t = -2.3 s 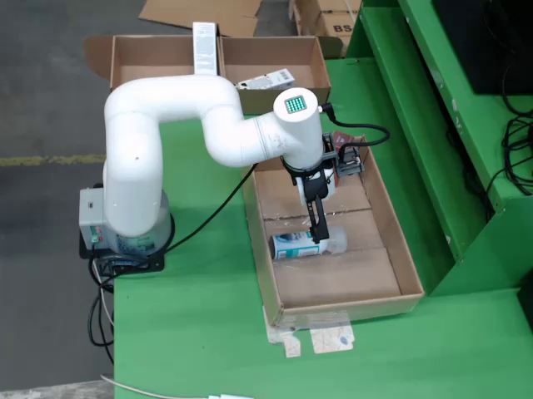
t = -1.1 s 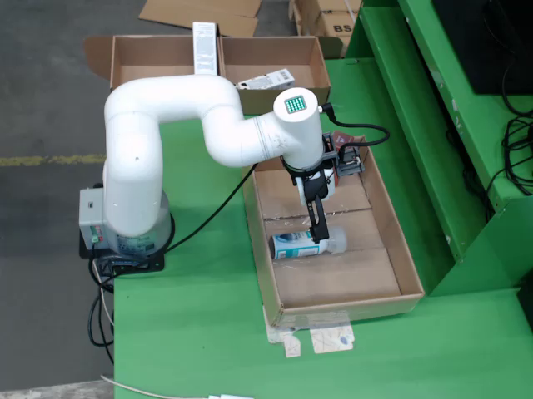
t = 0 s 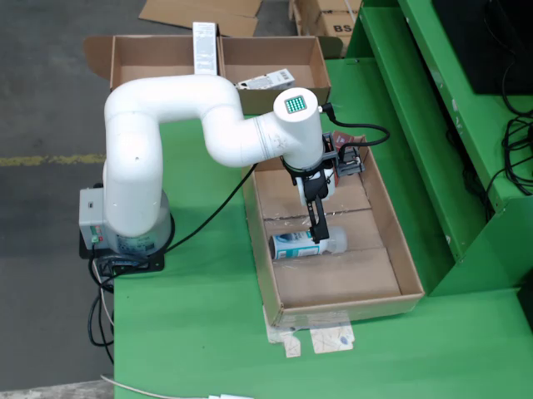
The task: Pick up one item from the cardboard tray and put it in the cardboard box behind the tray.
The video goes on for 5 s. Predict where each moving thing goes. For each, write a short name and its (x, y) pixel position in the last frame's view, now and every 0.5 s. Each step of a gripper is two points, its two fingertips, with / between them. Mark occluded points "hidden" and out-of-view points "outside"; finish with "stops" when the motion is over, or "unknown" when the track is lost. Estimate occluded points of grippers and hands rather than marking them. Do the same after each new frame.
black two-finger gripper: (316, 242)/(297, 186) (318, 243)/(299, 187) (323, 235)/(304, 179) (319, 240)/(299, 183) (332, 239)/(310, 183) (377, 226)/(348, 172) (405, 219)/(373, 164) (393, 220)/(363, 163) (366, 219)/(344, 162) (351, 224)/(332, 167) (342, 236)/(326, 179)

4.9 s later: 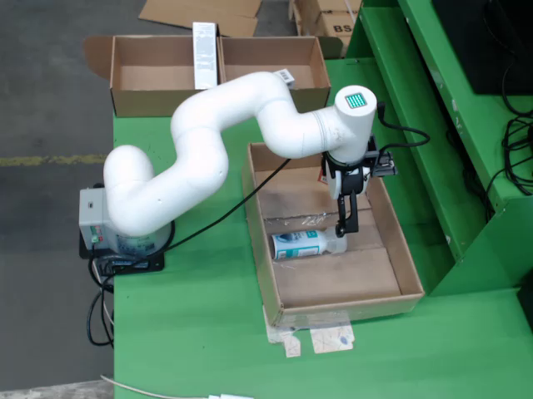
black two-finger gripper: (340, 235)/(324, 179) (349, 237)/(333, 182) (356, 237)/(340, 182) (363, 233)/(345, 178) (368, 225)/(347, 171) (341, 245)/(326, 189) (314, 265)/(305, 207) (309, 268)/(301, 210) (309, 268)/(301, 210) (309, 268)/(302, 215) (310, 263)/(308, 230)

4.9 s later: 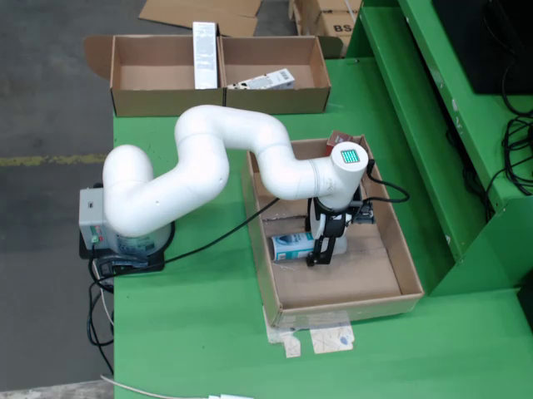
white and teal bottle: (309, 244) (309, 241) (309, 241) (309, 241) (309, 240) (304, 231) (301, 224) (303, 217) (309, 206) (314, 191) (315, 175)
black two-finger gripper: (310, 264)/(307, 229) (311, 259)/(309, 230) (311, 259)/(309, 230) (311, 259)/(309, 230) (311, 259)/(309, 230) (306, 249)/(302, 218) (304, 242)/(300, 211) (308, 235)/(303, 205) (315, 223)/(309, 193) (321, 207)/(314, 179) (323, 193)/(314, 164)

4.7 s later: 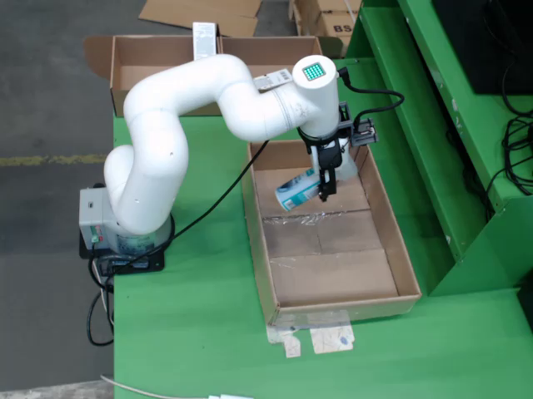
white and teal bottle: (316, 183) (314, 170) (315, 161) (314, 150) (316, 135) (320, 119) (319, 115) (311, 125) (302, 125) (291, 123) (288, 117)
black two-finger gripper: (323, 199)/(315, 171) (322, 188)/(313, 160) (323, 178)/(314, 150) (324, 168)/(313, 140) (326, 155)/(312, 129) (331, 140)/(311, 117) (331, 136)/(308, 115) (322, 145)/(300, 123) (313, 144)/(291, 124) (304, 141)/(280, 122) (300, 135)/(277, 115)

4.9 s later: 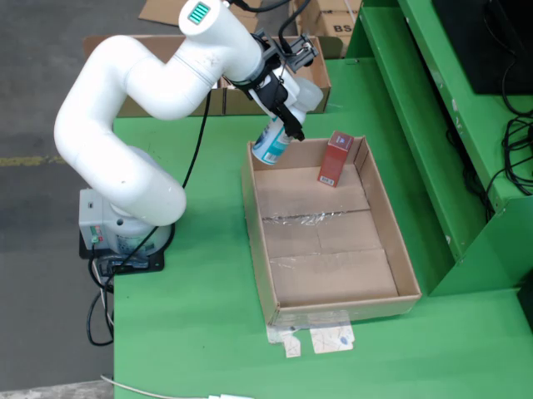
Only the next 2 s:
white and teal bottle: (287, 121) (289, 104) (276, 81) (253, 57) (227, 48)
black two-finger gripper: (300, 139)/(277, 119) (302, 119)/(278, 99) (291, 91)/(266, 74) (270, 63)/(242, 50) (244, 54)/(215, 46)

